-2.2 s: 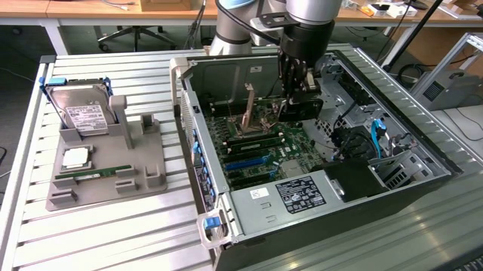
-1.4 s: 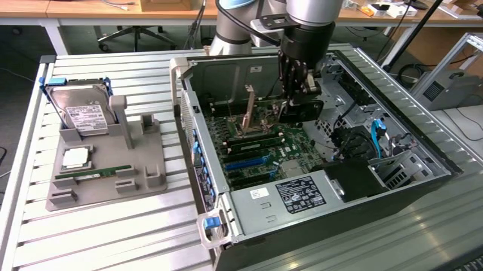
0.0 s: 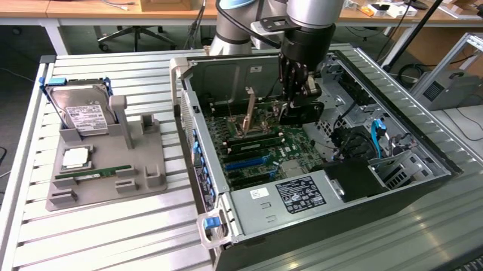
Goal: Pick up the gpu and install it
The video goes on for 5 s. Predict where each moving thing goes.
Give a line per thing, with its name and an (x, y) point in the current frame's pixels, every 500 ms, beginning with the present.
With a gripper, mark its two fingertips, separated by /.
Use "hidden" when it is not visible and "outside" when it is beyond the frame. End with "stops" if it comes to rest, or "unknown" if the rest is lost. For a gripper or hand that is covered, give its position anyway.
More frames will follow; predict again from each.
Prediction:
gripper: (287, 106)/(290, 112) (287, 108)/(290, 113) (287, 108)/(290, 114) (287, 109)/(290, 115) (287, 110)/(290, 116) (287, 111)/(291, 117) (288, 112)/(291, 118) stops

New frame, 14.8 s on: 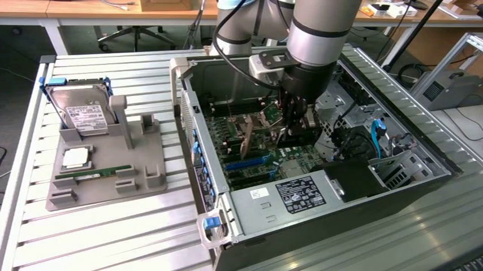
graphics card with metal bracket: (281, 139) (280, 140) (278, 140) (277, 141) (277, 141) (276, 142) (276, 142) (274, 142) stops
gripper: (285, 130)/(288, 137) (284, 131)/(287, 138) (282, 132)/(285, 138) (281, 132)/(284, 138) (281, 132)/(283, 139) (280, 133)/(283, 139) (279, 133)/(282, 140) (278, 134)/(281, 140) (277, 134)/(280, 141) stops

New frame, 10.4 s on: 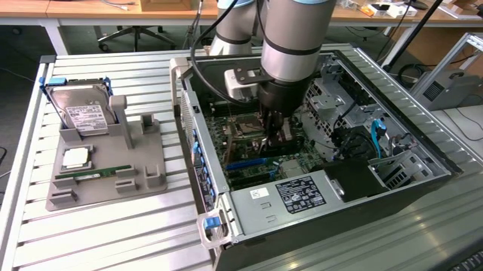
graphics card with metal bracket: (263, 149) (262, 150) (260, 150) (258, 151) (257, 151) (255, 151) (254, 151) (252, 152) (250, 152) stops
gripper: (267, 140)/(270, 147) (266, 141)/(269, 148) (264, 141)/(266, 148) (262, 142)/(264, 149) (261, 142)/(263, 149) (259, 143)/(261, 149) (257, 144)/(260, 151) (256, 145)/(258, 152) (254, 145)/(256, 152) stops

